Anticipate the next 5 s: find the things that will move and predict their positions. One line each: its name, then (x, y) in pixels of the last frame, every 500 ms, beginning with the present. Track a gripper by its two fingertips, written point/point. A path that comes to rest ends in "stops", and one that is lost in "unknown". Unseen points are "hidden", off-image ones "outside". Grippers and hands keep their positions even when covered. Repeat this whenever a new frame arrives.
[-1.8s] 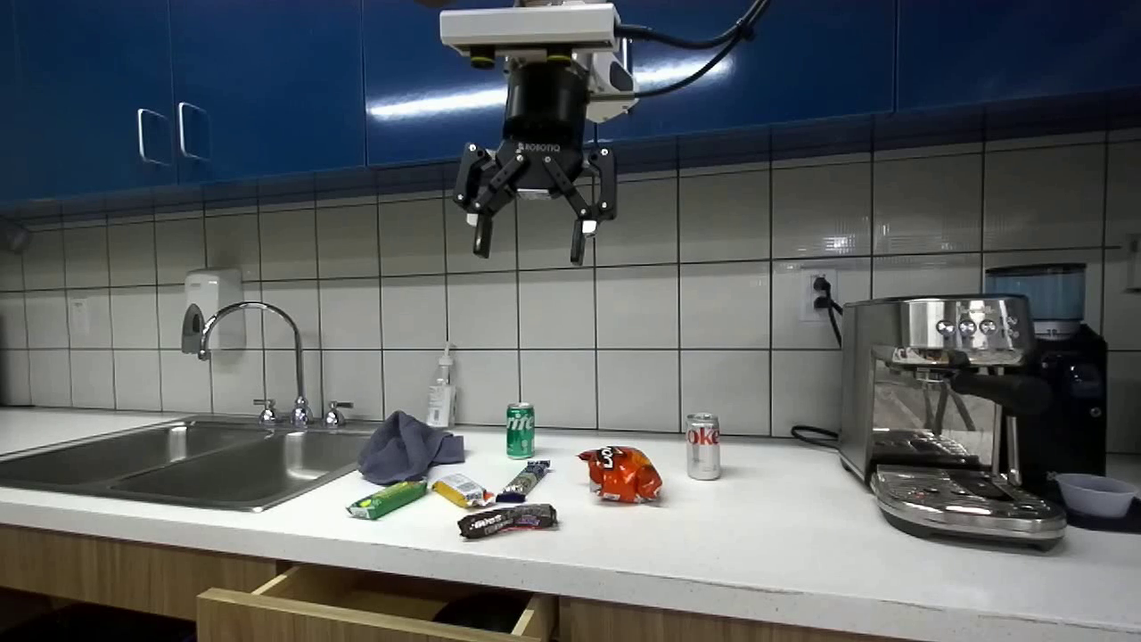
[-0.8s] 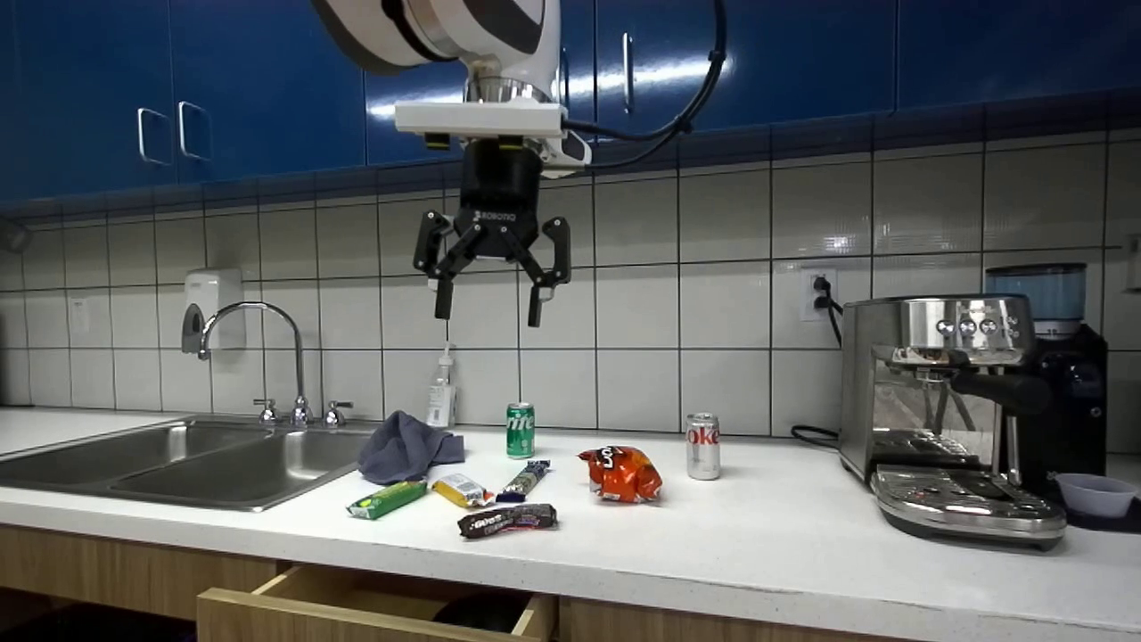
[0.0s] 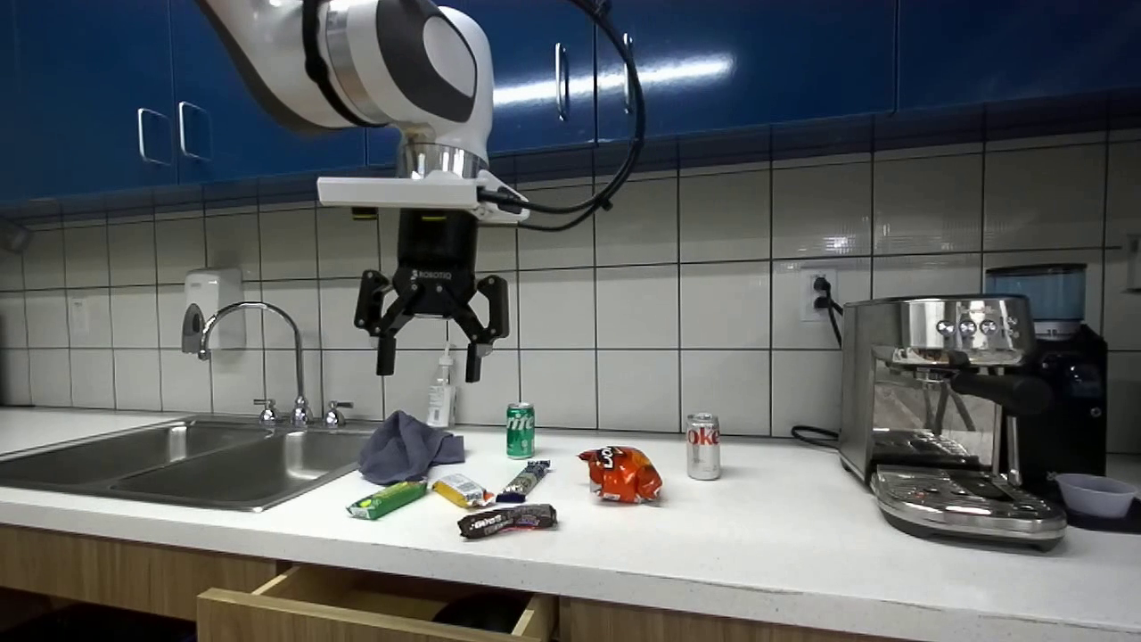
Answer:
gripper: (473, 382)/(390, 376) (438, 405)/(355, 402) (404, 430)/(323, 426) (372, 466)/(294, 463) (349, 509)/(273, 506) (347, 534)/(277, 528) (357, 557)/(294, 547) (398, 576)/(340, 566) (401, 592)/(343, 581) (388, 616)/(328, 605) (383, 626)/(322, 614)

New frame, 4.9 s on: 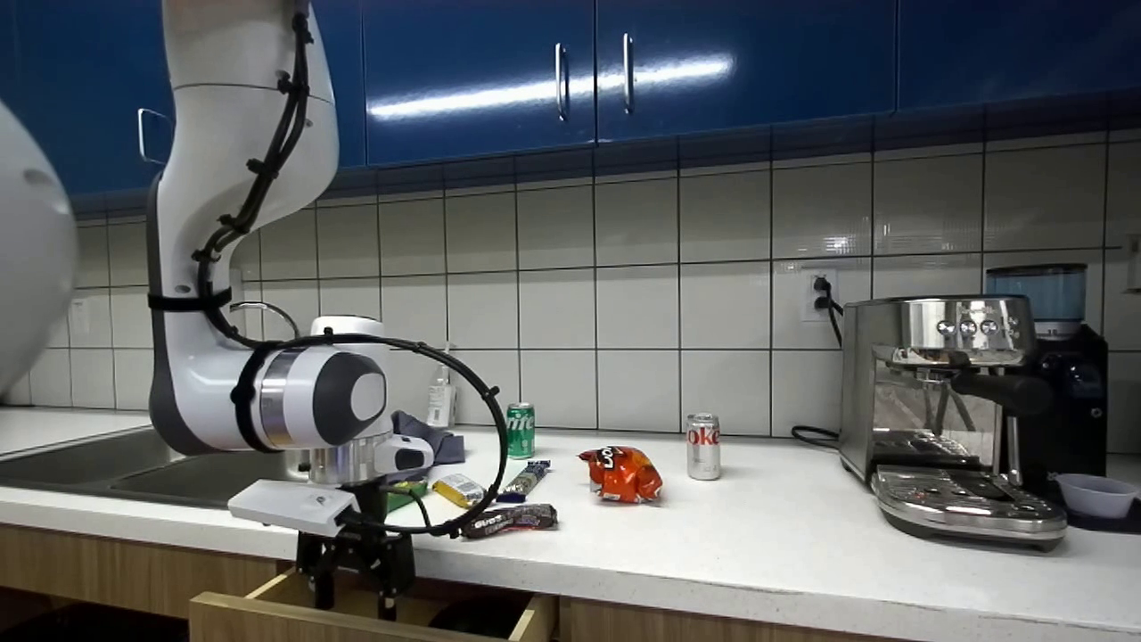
gripper: (386, 623)/(325, 611) outside/(300, 632) outside outside (307, 622)/(241, 605) (325, 526)/(263, 513) (339, 477)/(281, 467) (348, 471)/(295, 462) (350, 476)/(301, 468) stops

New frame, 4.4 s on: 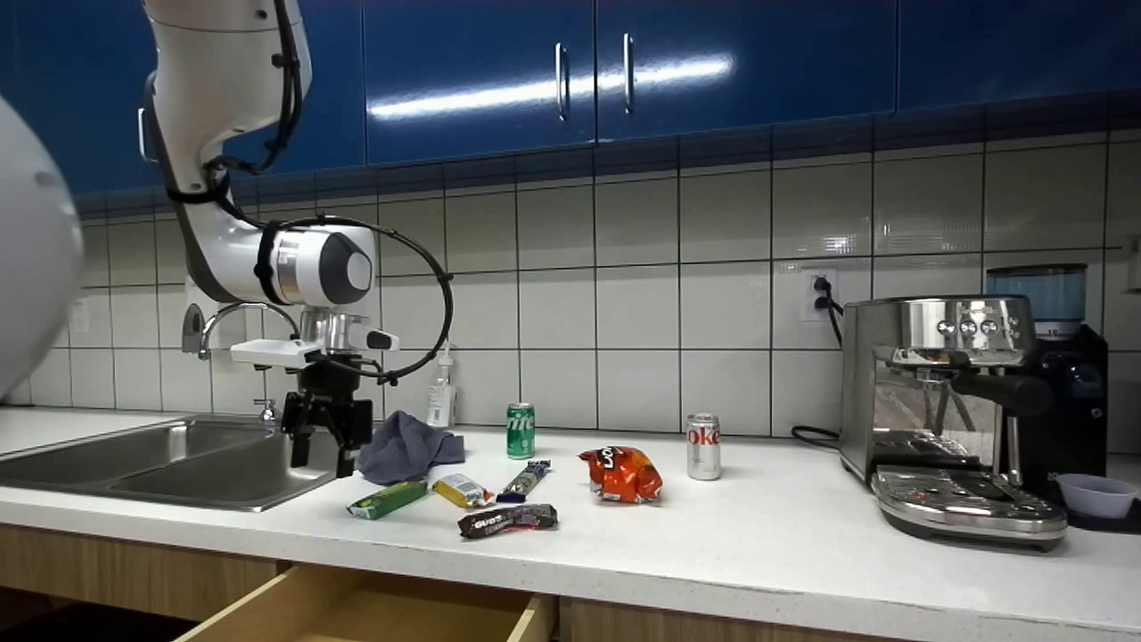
green snack bar: (387, 499) (387, 499) (387, 499) (387, 499) (387, 499) (387, 499) (385, 499) (381, 497) (376, 493) (357, 495) (327, 513)
gripper: (346, 476)/(301, 467) (346, 478)/(301, 469) (385, 483)/(342, 473) (402, 493)/(356, 484) (406, 495)/(359, 486) (406, 497)/(360, 489) (405, 503)/(366, 495) (396, 504)/(377, 500) (393, 498)/(373, 494) (375, 498)/(354, 495) (341, 516)/(318, 513)

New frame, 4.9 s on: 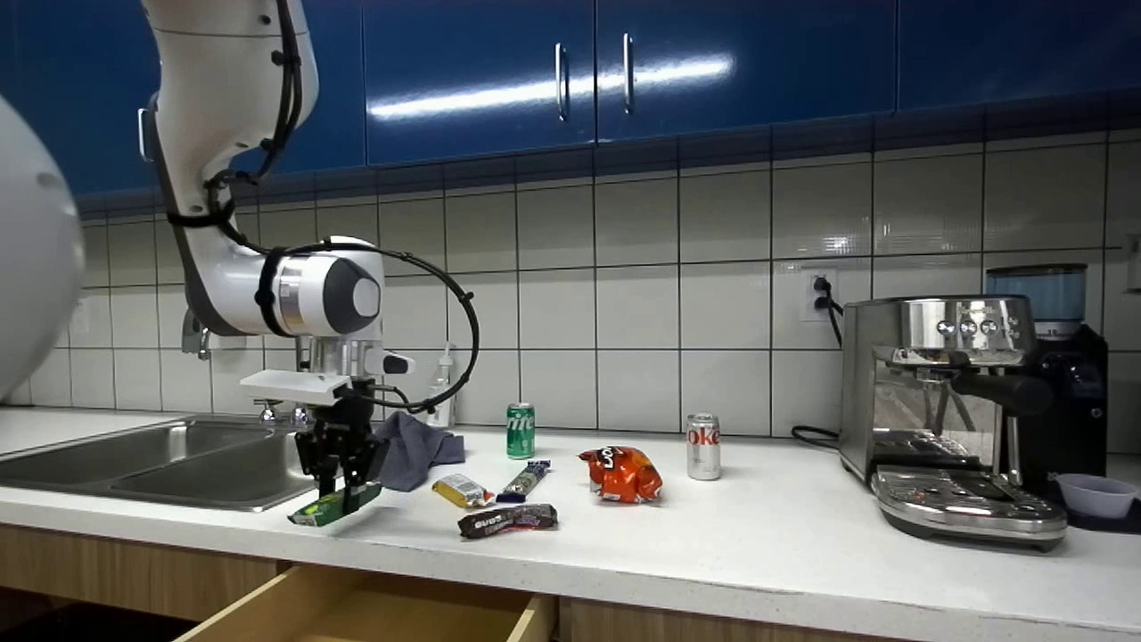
green snack bar: (335, 505) (303, 535) (270, 566) (242, 595) (230, 619) hidden hidden hidden hidden hidden hidden
gripper: (352, 510)/(329, 507) (305, 539)/(279, 536) (272, 579)/(245, 575) (261, 604)/(233, 600) (251, 627)/(224, 623) (256, 626)/(228, 621) (289, 594)/(231, 583) (306, 553)/(251, 542) (340, 527)/(288, 515) (386, 508)/(342, 494) (427, 505)/(390, 489)

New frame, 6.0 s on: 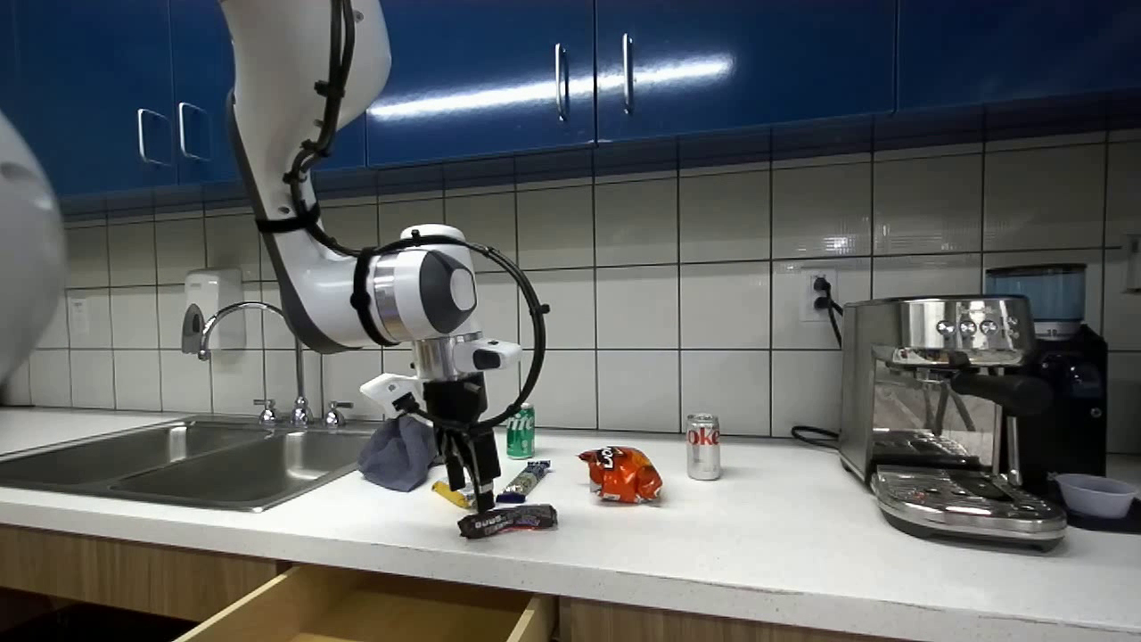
dark brown protein bar: (506, 519) (506, 519) (506, 519) (506, 518) (505, 518) (504, 517) (497, 507) (463, 507) (402, 528) (358, 555) (313, 581)
gripper: (487, 508)/(457, 490) (500, 514)/(472, 495) (509, 519)/(481, 500) (516, 522)/(488, 504) (513, 529)/(496, 517) (507, 528)/(502, 525) (503, 517)/(498, 514) (468, 517)/(463, 514) (401, 542)/(396, 538) (323, 572)/(319, 567) (303, 597)/(299, 592)

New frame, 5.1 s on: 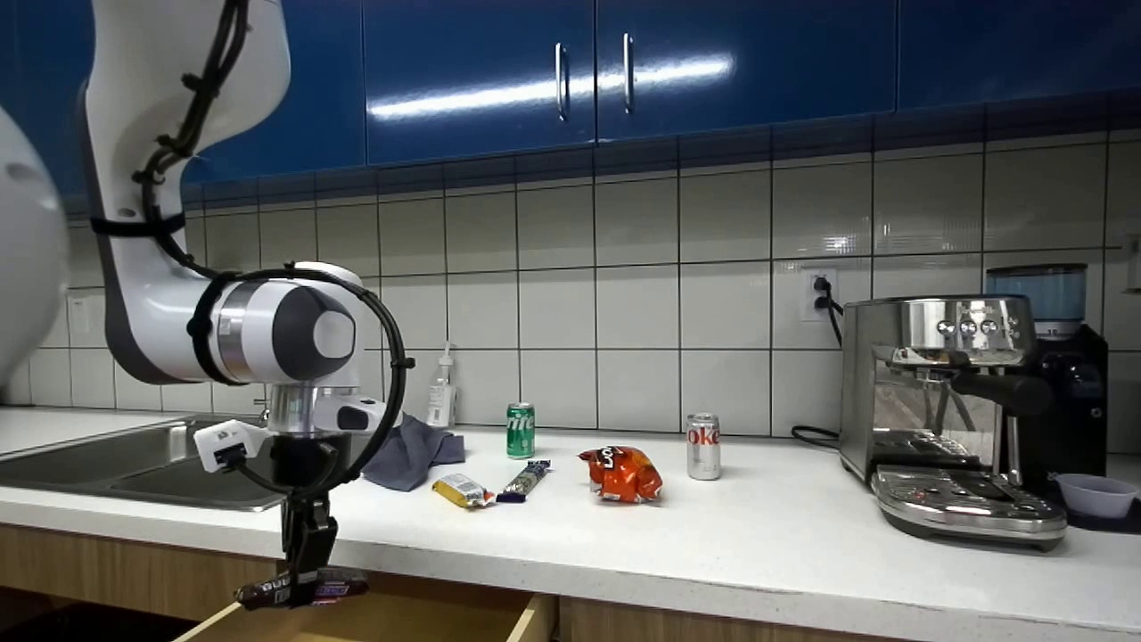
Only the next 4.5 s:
dark brown protein bar: (301, 589) (308, 609) (310, 635) hidden hidden hidden hidden hidden hidden hidden
gripper: (303, 602)/(299, 597) (307, 622)/(303, 617) (318, 628)/(306, 614) (340, 592)/(312, 567) (356, 546)/(326, 524) (388, 506)/(360, 485) (409, 478)/(389, 455) (421, 474)/(415, 450) (441, 481)/(451, 456) (450, 495)/(467, 469)

